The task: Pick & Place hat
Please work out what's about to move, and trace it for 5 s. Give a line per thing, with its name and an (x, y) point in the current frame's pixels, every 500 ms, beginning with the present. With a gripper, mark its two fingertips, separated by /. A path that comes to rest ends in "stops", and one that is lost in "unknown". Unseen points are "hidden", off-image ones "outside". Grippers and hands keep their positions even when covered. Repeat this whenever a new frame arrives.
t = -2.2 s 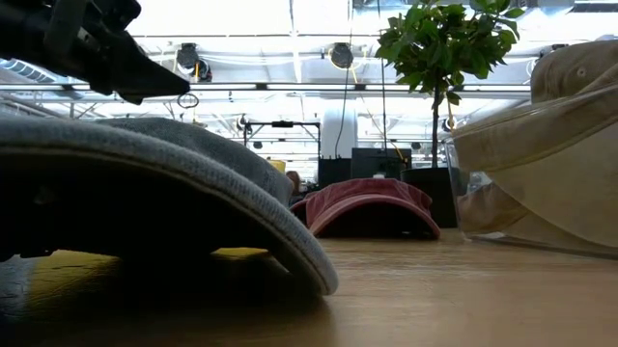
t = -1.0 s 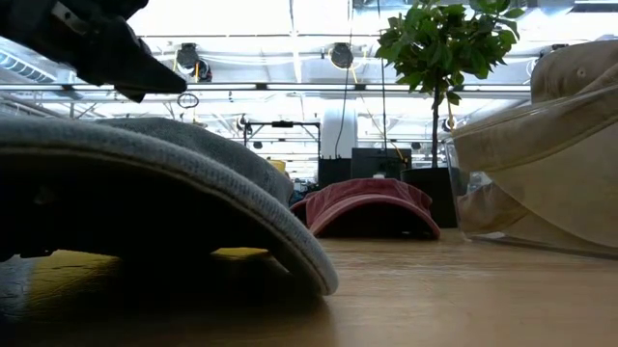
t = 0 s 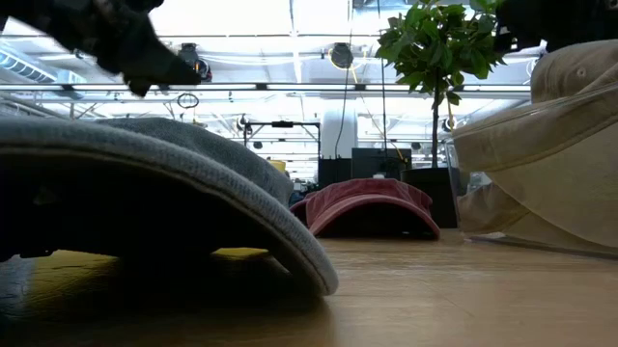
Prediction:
gray baseball cap: (121, 198) (121, 198) (121, 198) (121, 198) (128, 198) (145, 181) (157, 98) (169, 14) (203, 4) (239, 48) (231, 112)
robot's left gripper: (203, 76)/(203, 76) outside outside (117, 81)/(56, 14) (95, 134)/(30, 81) (88, 189)/(31, 167) outside outside outside outside (191, 106)/(191, 106)
robot's right gripper: (500, 26)/(500, 26) (501, 21)/(501, 21) (501, 16)/(501, 16) (501, 8)/(501, 8) (501, 8)/(501, 8) (501, 8)/(501, 8) (501, 8)/(501, 8) (502, 8)/(502, 8) (502, 8)/(502, 8) (501, 9)/(501, 9) (501, 15)/(501, 15)

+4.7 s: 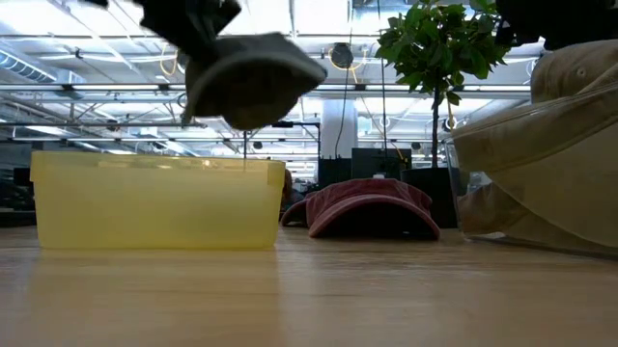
gray baseball cap: (253, 80) (217, 134) (183, 180) (148, 196) (106, 200) (118, 202) (127, 204) stops
yellow translucent plastic bin: (157, 201) (157, 201) (157, 201) (145, 201) (112, 200) (117, 200) stops
robot's left gripper: (217, 69)/(216, 69) (177, 131)/(177, 131) (158, 153)/(157, 153) (131, 177)/(130, 177) (115, 188)/(115, 188) (130, 182)/(124, 182) (157, 136)/(131, 131) (218, 42)/(212, 45) (217, 103)/(217, 103) (223, 122)/(223, 122) (225, 120)/(225, 120)
robot's right gripper: (501, 16)/(501, 16) (501, 15)/(501, 15) (499, 18)/(499, 18) (499, 20)/(499, 20) (499, 20)/(499, 20) (499, 20)/(499, 20) (499, 21)/(499, 21) (499, 21)/(499, 21) (499, 25)/(499, 25) stops

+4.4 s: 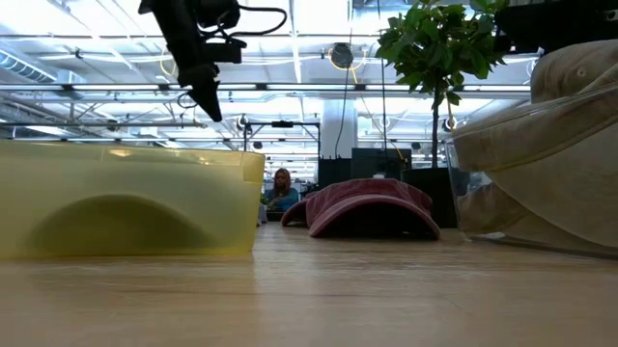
robot's left gripper: (222, 122)/(222, 122) (225, 121)/(225, 121) (221, 124)/(222, 124) (224, 145)/(224, 146) (225, 149)/(225, 150) (212, 178)/(212, 178) (236, 167)/(236, 167) (235, 168)/(234, 169) (222, 175)/(218, 174) (217, 186)/(212, 188) (218, 201)/(213, 204)
robot's right gripper: (499, 30)/(499, 30) (499, 27)/(499, 27) (499, 32)/(499, 32) (499, 25)/(499, 25) (499, 24)/(499, 24) (498, 18)/(498, 18) (514, 21)/(514, 21) (513, 20)/(513, 20) (502, 28)/(502, 28) (502, 26)/(502, 26) (502, 22)/(502, 22)

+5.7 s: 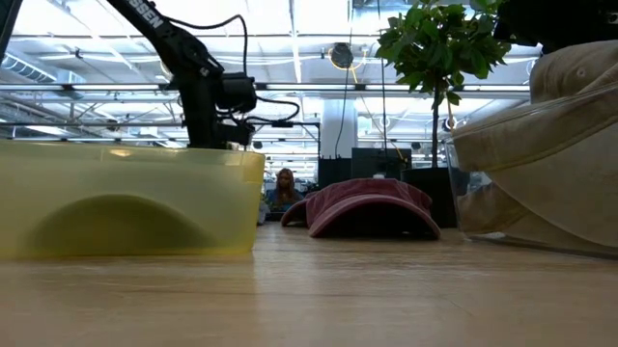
gray baseball cap: (127, 204) (127, 204) (127, 204) (127, 204) (121, 207) (115, 209) (104, 210) (92, 211) (80, 212) stops
gray baseball cap: (228, 208) (230, 147) (207, 138) (184, 129) (140, 164) (126, 178) (118, 178) (109, 176) (100, 175) (99, 174) (96, 181)
yellow translucent plastic bin: (122, 200) (122, 200) (122, 200) (122, 200) (116, 200) (113, 200) (105, 199) (96, 198) (87, 198) stops
robot's left gripper: (219, 197)/(219, 197) (226, 136)/(226, 136) (202, 65)/(202, 65) (172, 84)/(171, 83) (132, 143)/(132, 143) (125, 143)/(124, 143) (108, 174)/(106, 173) (125, 178)/(103, 173) (104, 124)/(65, 101) (216, 68)/(197, 52) (198, 176)/(197, 176)

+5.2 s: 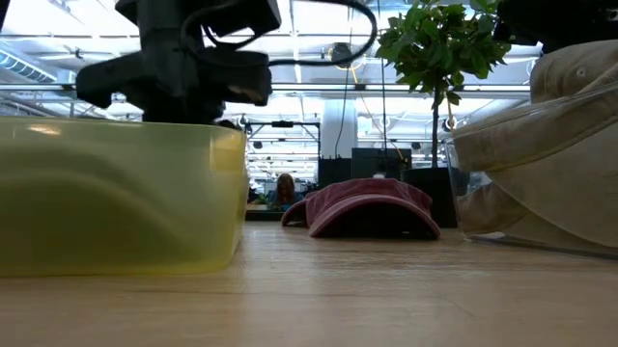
robot's left gripper: (194, 210)/(190, 209) (195, 138)/(190, 136) (226, 28)/(224, 26) (233, 52)/(233, 52) (241, 69)/(241, 69) (297, 83)/(297, 82) (361, 119)/(362, 119) (403, 137)/(406, 132) (370, 166)/(376, 161) (369, 158)/(375, 159) (366, 168)/(367, 167)

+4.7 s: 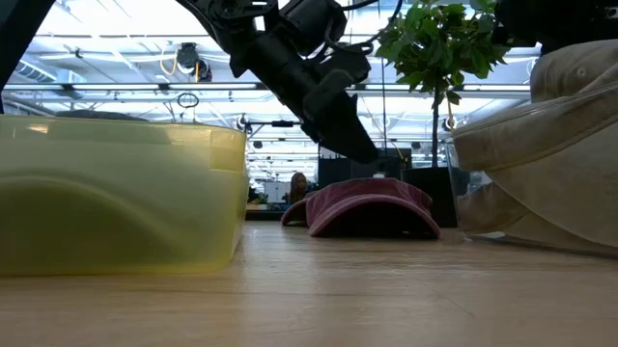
maroon baseball cap: (373, 208) (373, 208) (377, 210) (373, 209) (341, 189) (281, 83) (211, 98) (154, 101) (101, 94) (105, 116) (108, 138)
robot's left gripper: (372, 159)/(376, 156) (365, 169)/(367, 169) (365, 196)/(368, 199) (364, 195)/(365, 196) (344, 165)/(344, 165) (282, 41)/(282, 40) (194, 72)/(193, 71) (177, 54)/(177, 54) (113, 56)/(113, 56) (109, 70)/(108, 70) (86, 154)/(84, 153)

